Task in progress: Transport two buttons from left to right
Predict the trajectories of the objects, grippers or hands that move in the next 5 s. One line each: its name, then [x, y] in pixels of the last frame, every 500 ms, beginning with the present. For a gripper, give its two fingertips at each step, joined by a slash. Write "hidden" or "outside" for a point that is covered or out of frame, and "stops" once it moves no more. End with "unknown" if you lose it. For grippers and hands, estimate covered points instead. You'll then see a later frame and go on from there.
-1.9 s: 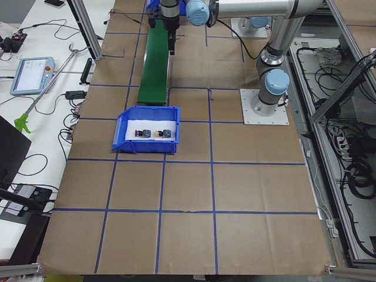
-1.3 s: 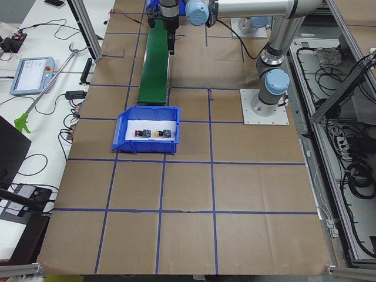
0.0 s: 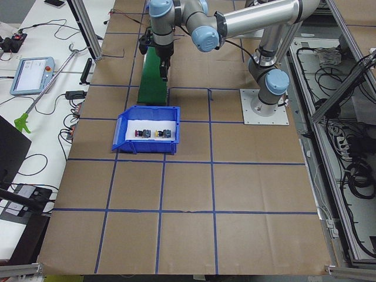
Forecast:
yellow push button: [163, 134] [163, 134] [163, 134] [163, 134] [163, 134] [163, 134] [162, 133] [157, 128] [154, 111] [151, 93] [150, 80]
robot's left gripper: [166, 82]/[168, 68] [164, 111]/[166, 95] [160, 125]/[163, 109] [161, 132]/[163, 117] [164, 138]/[166, 124] [166, 140]/[167, 126] [164, 137]/[165, 130] [159, 133]/[160, 126] [157, 120]/[158, 113] [155, 104]/[156, 97] [151, 77]/[152, 71]

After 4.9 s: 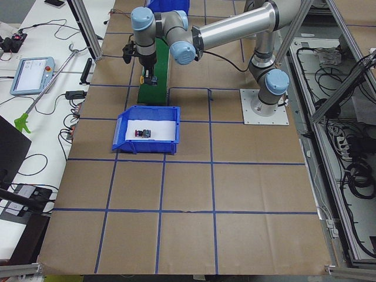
yellow push button: [149, 80] [151, 80] [152, 80] [153, 80] [153, 78] [154, 76] [154, 73] [154, 70] [155, 67] [155, 65] [155, 62]
robot's left gripper: [151, 84]/[152, 77] [153, 74]/[154, 68] [154, 83]/[155, 78] [153, 84]/[154, 76] [148, 75]/[150, 63] [145, 68]/[147, 56] [142, 89]/[145, 75] [142, 113]/[146, 98] [139, 127]/[143, 111] [138, 137]/[141, 122] [141, 140]/[144, 126]

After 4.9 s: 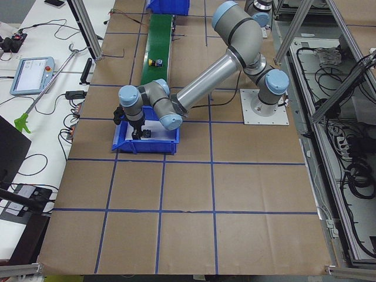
yellow push button: [155, 63] [156, 60] [156, 58] [156, 55] [157, 52] [157, 51] hidden hidden hidden hidden hidden
red push button: [143, 133] [142, 132] [142, 130] [141, 128] [143, 118] [146, 106] [150, 90] [152, 81] stops
robot's left gripper: [140, 140]/[143, 125] [141, 140]/[144, 126] [142, 136]/[143, 130] [139, 131]/[141, 125] [141, 122]/[142, 116] [145, 108]/[146, 101] [148, 89]/[148, 83] [152, 86]/[153, 80] [152, 91]/[153, 86] [150, 91]/[151, 82] [152, 78]/[153, 66]

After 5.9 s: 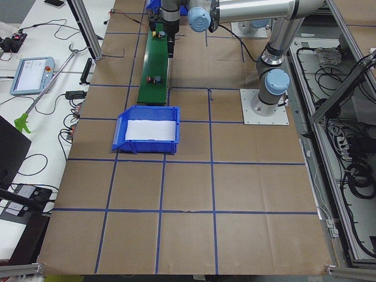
yellow push button: [159, 34] [159, 32] [159, 30] [159, 28] [159, 26] [159, 25] hidden hidden hidden hidden hidden
red push button: [153, 79] [154, 76] [154, 74] [155, 71] [155, 68] [155, 65] [156, 62] [156, 60] [156, 57] [156, 55] [157, 52]
robot's right gripper: outside [177, 3]/outside [164, 12]/[164, 4] [161, 23]/[161, 15] [160, 27]/[160, 20] [161, 27]/[161, 23] [159, 12]/[160, 8] outside outside outside [180, 1]/outside

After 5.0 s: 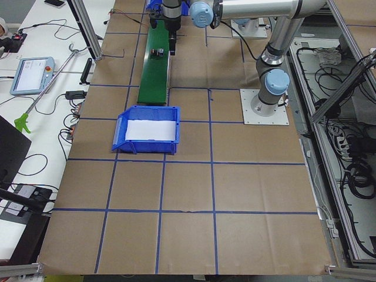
red push button: [157, 52] [157, 50] [157, 47] [158, 45] [158, 42] [158, 40] [158, 38] [159, 36] [159, 33] [159, 31] [159, 29]
robot's right gripper: [180, 1]/outside [182, 5]/[180, 2] outside outside outside outside [164, 0]/outside [164, 4]/outside [162, 13]/[165, 6] [160, 23]/[163, 17] [159, 30]/[162, 24]

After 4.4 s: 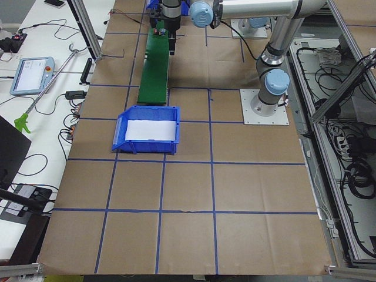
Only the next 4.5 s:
robot's right gripper: [160, 21]/[163, 15] [159, 29]/[162, 23] [160, 32]/[163, 27] [160, 22]/[161, 18] outside outside outside outside [165, 2]/outside [166, 3]/[166, 1]

